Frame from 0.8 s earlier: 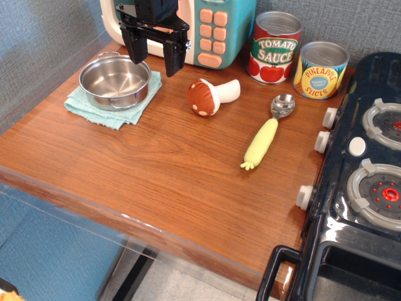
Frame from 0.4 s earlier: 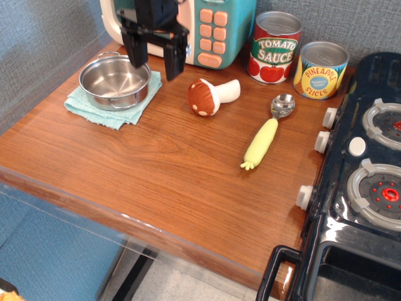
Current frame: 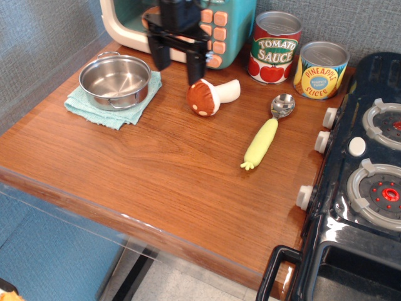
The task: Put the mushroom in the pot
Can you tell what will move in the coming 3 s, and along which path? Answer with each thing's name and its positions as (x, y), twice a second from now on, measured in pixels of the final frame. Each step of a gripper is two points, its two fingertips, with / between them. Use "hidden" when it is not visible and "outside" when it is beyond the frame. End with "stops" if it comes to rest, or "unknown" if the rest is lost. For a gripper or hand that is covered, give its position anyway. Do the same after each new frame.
brown and white toy mushroom: (212, 97) (209, 94) (194, 79) (179, 64) (123, 54) (111, 74) (116, 81)
black robot gripper: (162, 68)/(195, 84) (189, 78)/(218, 94) (173, 67)/(199, 82) (157, 57)/(180, 71) (100, 54)/(126, 61) (77, 53)/(111, 58) (84, 54)/(120, 60)

